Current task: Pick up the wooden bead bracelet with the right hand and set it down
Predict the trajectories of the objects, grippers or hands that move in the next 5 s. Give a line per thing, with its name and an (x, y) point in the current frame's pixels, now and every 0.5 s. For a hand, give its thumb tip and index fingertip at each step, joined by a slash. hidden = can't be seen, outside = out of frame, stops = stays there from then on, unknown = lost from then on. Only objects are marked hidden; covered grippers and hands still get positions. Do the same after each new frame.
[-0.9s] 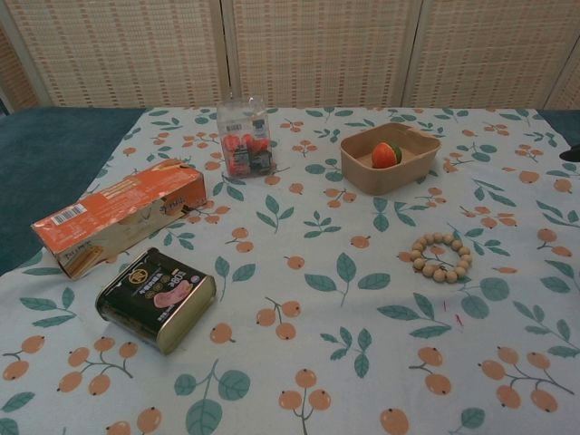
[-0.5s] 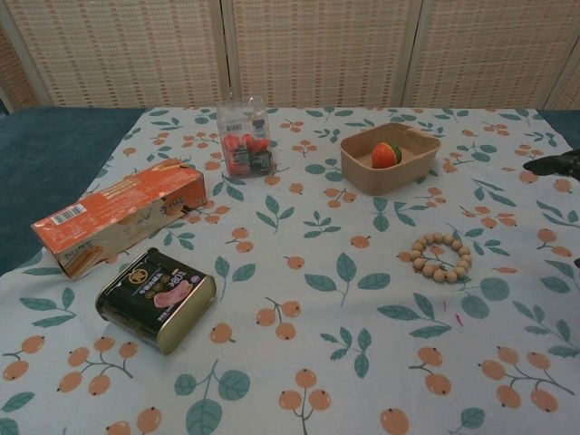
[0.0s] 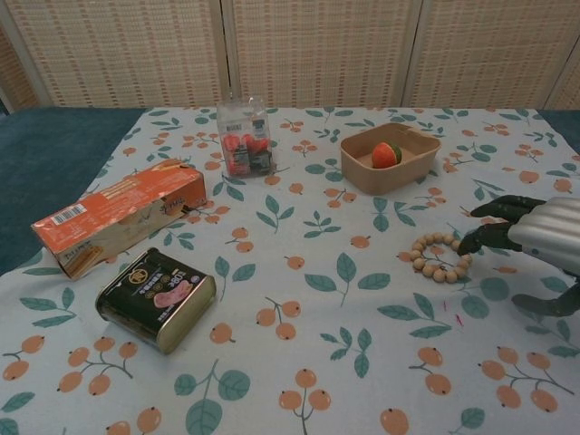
wooden bead bracelet: (441, 257) (441, 257) (447, 265) (454, 266) (457, 266) (438, 248) (433, 213) (431, 205) (421, 235) (408, 229) (412, 231)
right robot hand: (512, 300)/(459, 253) (481, 288)/(442, 263) (472, 289)/(455, 274) (471, 288)/(468, 275) (455, 263)/(469, 259) (428, 234)/(454, 241) (426, 197)/(456, 225) (428, 169)/(454, 208) (429, 150)/(440, 239) (424, 160)/(397, 231) (425, 199)/(413, 248)

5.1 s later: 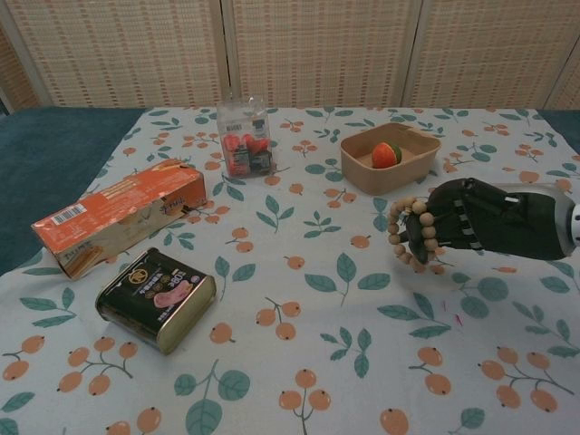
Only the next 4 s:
wooden bead bracelet: (414, 232) (422, 227) (420, 253) (420, 225) (403, 233) (418, 228) (429, 215) (442, 198) (436, 230)
right robot hand: (426, 208)/(420, 253) (443, 228)/(422, 237) (467, 257)/(439, 271) (428, 196)/(433, 239) (428, 176)/(418, 245) (440, 207)/(440, 245) (442, 196)/(446, 234) (463, 191)/(462, 211) (465, 230)/(457, 234)

